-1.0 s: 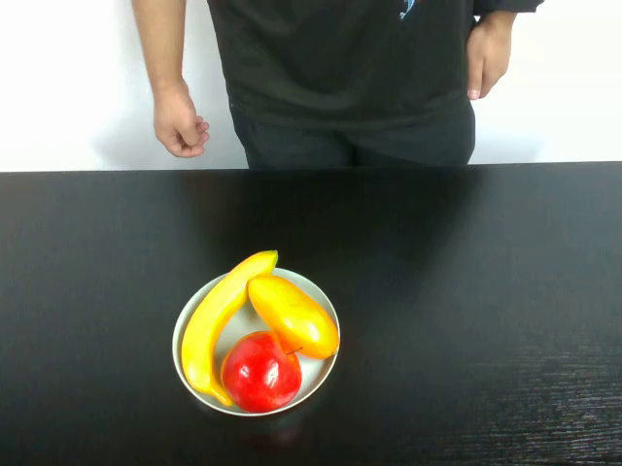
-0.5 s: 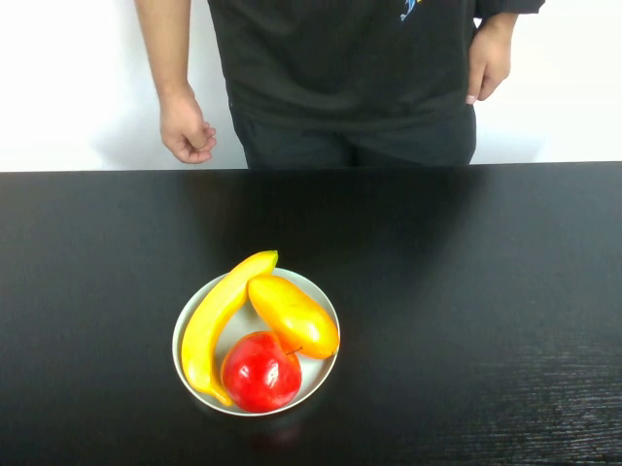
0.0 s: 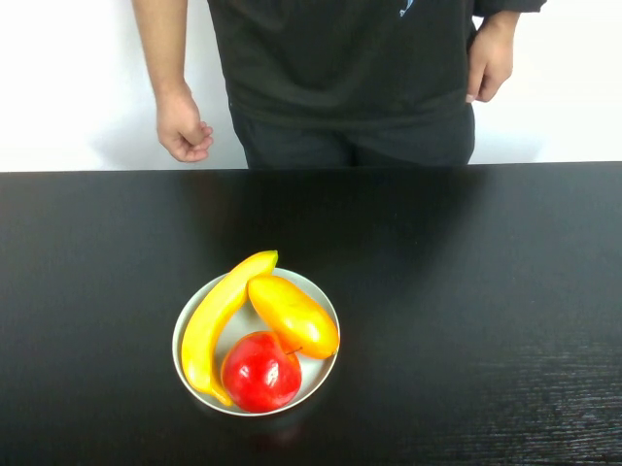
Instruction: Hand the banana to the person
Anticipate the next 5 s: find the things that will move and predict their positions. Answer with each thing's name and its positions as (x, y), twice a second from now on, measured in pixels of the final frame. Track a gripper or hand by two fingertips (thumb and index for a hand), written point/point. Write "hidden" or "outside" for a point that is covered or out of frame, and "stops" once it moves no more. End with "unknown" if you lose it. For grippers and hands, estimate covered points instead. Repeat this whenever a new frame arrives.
yellow banana: (216, 318) (216, 318) (216, 318) (216, 318) (216, 318) (216, 318) (219, 310) (217, 310) (213, 314) (197, 226) (240, 124)
yellow-orange mango: (294, 316) (294, 316) (294, 316) (294, 316) (294, 315) (295, 314) (297, 313) (302, 311) (307, 309) (297, 308) (294, 312)
hand on the left: (198, 147)/(206, 155) (203, 148)/(210, 157) (207, 149)/(215, 159) (212, 151)/(220, 160) (210, 150)/(218, 160) (214, 152)/(222, 161) (214, 154)/(222, 162) (212, 153)/(219, 161) (209, 151)/(216, 159) (219, 182)/(257, 198) (244, 234)/(324, 268)
hand on the right: (469, 100)/(482, 100) (472, 99)/(482, 100) (474, 98)/(482, 99) (474, 100)/(483, 98) (472, 101)/(480, 104) (473, 99)/(482, 103) (473, 99)/(481, 102) (473, 99)/(481, 102) (473, 98)/(480, 101) (473, 94)/(480, 99) (479, 84)/(484, 90)
robot's left gripper: outside outside outside (44, 352)/(44, 352) (183, 341)/(183, 341) (189, 332)/(224, 349) (193, 329)/(227, 348) (198, 322)/(230, 342) (203, 326)/(225, 341) (139, 271)/(164, 293) (208, 56)/(235, 87)

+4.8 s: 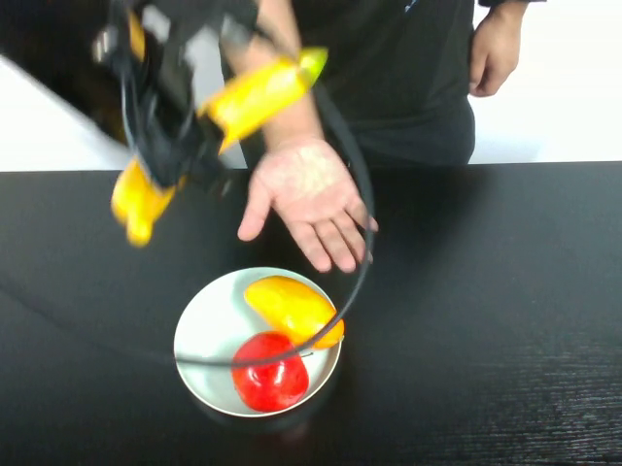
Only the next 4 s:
yellow banana: (202, 130) (297, 115) (310, 154) (318, 182) (316, 186) (305, 185) stops
hand on the left: (245, 236)/(325, 269) (243, 232)/(324, 266) (235, 208)/(313, 242) (238, 200)/(306, 216) (248, 208)/(301, 195) (237, 207)/(291, 191) stops
hand on the right: (473, 90)/(479, 95) (487, 75)/(491, 83) (482, 78)/(487, 85) (479, 80)/(485, 87) (478, 82)/(484, 88) (477, 81)/(483, 86) (478, 76)/(482, 80) (477, 66)/(479, 72) (472, 52)/(474, 64)
robot's left gripper: (172, 137)/(200, 165) (267, 116)/(285, 144) (292, 170)/(307, 195) (287, 158)/(312, 199) (261, 92)/(275, 110) (30, 227)/(30, 227) (17, 354)/(17, 354) (34, 327)/(34, 327) outside

